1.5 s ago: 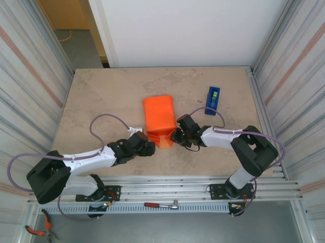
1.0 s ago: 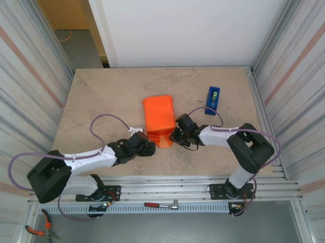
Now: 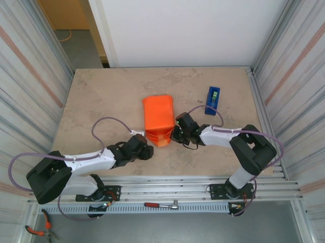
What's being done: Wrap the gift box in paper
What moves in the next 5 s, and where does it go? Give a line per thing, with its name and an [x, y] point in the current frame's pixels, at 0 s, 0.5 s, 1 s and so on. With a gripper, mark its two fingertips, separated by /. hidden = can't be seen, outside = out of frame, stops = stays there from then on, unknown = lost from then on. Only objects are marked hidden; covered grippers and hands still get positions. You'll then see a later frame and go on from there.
robot's left gripper: [141, 149]/[151, 150] [142, 151]/[156, 150] [154, 151]/[157, 151] [160, 154]/[163, 154] [161, 146]/[164, 147] [162, 140]/[164, 141] [162, 138]/[164, 138] [161, 137]/[164, 138] [158, 141]/[162, 142] [152, 146]/[157, 147] [151, 146]/[157, 148]
robot's right gripper: [171, 136]/[172, 136] [172, 135]/[172, 135] [172, 134]/[172, 134] [171, 132]/[171, 133] [171, 132]/[172, 132] [170, 133]/[173, 135] [179, 138]/[179, 139] [176, 140]/[179, 141] [174, 138]/[179, 142] [175, 135]/[175, 135] [171, 137]/[171, 137]

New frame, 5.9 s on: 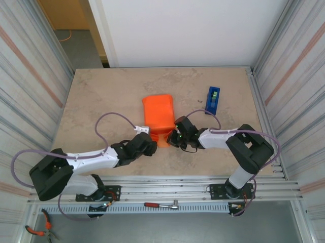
robot's left gripper: [146, 142]/[154, 143] [136, 137]/[152, 137] [133, 138]/[148, 138] [132, 140]/[148, 140] [133, 140]/[148, 140] [132, 142]/[147, 142] [134, 145]/[148, 145] [147, 150]/[152, 151] [152, 147]/[157, 147] [159, 136]/[163, 136] [158, 134]/[162, 135]
robot's right gripper: [168, 141]/[168, 141] [168, 143]/[173, 145] [168, 144]/[172, 145] [166, 144]/[170, 145] [167, 144]/[169, 145] [169, 144]/[169, 144] [169, 141]/[169, 141] [168, 138]/[169, 138] [167, 137]/[168, 137] [168, 136]/[173, 138] [170, 141]/[170, 141]

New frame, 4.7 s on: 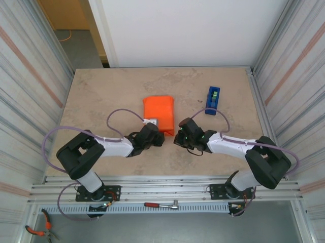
robot's left gripper: [158, 135]/[162, 135] [157, 133]/[162, 133] [145, 122]/[157, 124] [146, 118]/[158, 126] [152, 118]/[160, 131] [151, 117]/[159, 129] [152, 117]/[158, 127] stops
robot's right gripper: [176, 140]/[176, 140] [165, 139]/[165, 139] [164, 133]/[165, 133] [164, 131]/[164, 131] [164, 131]/[165, 131] [165, 130]/[165, 130] [172, 126]/[172, 126] [215, 99]/[220, 106] [217, 100]/[219, 106] [214, 100]/[215, 104] [214, 102]/[214, 102]

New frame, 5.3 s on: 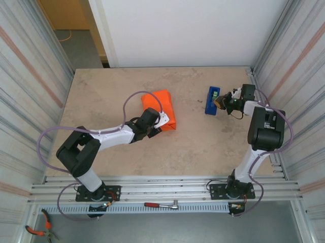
robot's right gripper: [214, 101]/[214, 101] [214, 101]/[214, 101] [212, 113]/[212, 113] [210, 112]/[210, 112] [209, 117]/[209, 117] [196, 113]/[196, 113] [170, 129]/[170, 129] [166, 127]/[166, 127] stops

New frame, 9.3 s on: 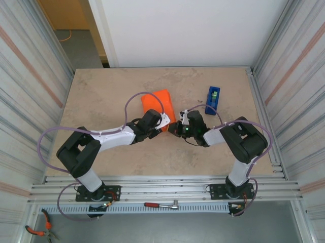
robot's left gripper: [153, 119]/[158, 127] [153, 119]/[158, 127] [153, 119]/[158, 127] [153, 119]/[158, 127] [153, 119]/[158, 128] [153, 119]/[158, 128] [153, 119]/[158, 127] [151, 118]/[157, 126] [144, 108]/[152, 115] [134, 104]/[144, 109] [128, 103]/[141, 108]
robot's right gripper: [167, 128]/[167, 128] [166, 129]/[166, 129] [166, 129]/[167, 129] [166, 126]/[166, 126] [165, 125]/[165, 125] [163, 122]/[163, 122] [161, 121]/[162, 121] [161, 121]/[161, 121] [161, 115]/[161, 116] [168, 126]/[168, 126] [166, 132]/[166, 133]

